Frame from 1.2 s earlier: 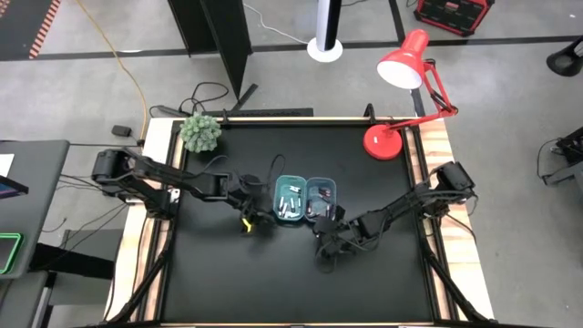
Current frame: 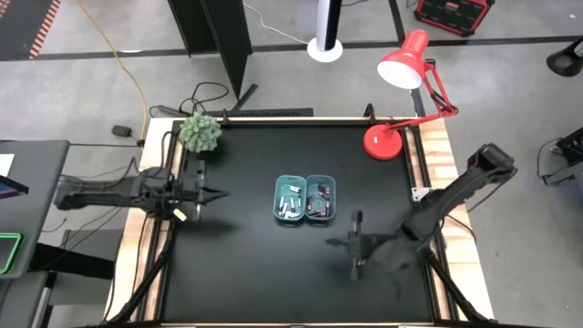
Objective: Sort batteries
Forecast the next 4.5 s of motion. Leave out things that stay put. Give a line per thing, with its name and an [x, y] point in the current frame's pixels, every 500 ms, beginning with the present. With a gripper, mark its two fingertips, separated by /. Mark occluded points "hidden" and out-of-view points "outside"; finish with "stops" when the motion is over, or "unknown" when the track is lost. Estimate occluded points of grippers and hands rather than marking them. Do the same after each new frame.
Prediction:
right gripper: [326, 240]/[326, 242] [347, 215]/[347, 217] [361, 198]/[361, 200] [367, 190]/[367, 192] stops

